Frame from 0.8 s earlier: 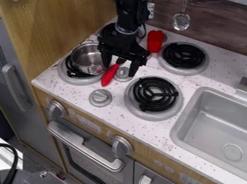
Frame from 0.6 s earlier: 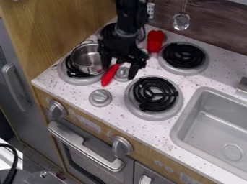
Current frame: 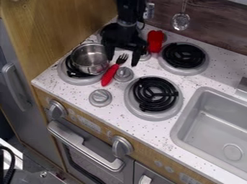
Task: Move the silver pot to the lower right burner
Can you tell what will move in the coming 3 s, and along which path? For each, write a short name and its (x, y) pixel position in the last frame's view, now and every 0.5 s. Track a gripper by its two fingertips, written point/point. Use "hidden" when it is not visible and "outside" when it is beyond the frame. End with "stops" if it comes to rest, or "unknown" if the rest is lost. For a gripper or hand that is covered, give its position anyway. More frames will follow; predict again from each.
silver pot: (90, 59) (90, 59) (92, 59) (100, 62) (120, 78) (137, 89) (146, 94)
black robot gripper: (110, 60)/(134, 66) (103, 58)/(125, 65) (102, 63)/(117, 69) (115, 69)/(122, 72) (137, 89)/(141, 91) (153, 103)/(157, 105) (161, 109)/(165, 111)

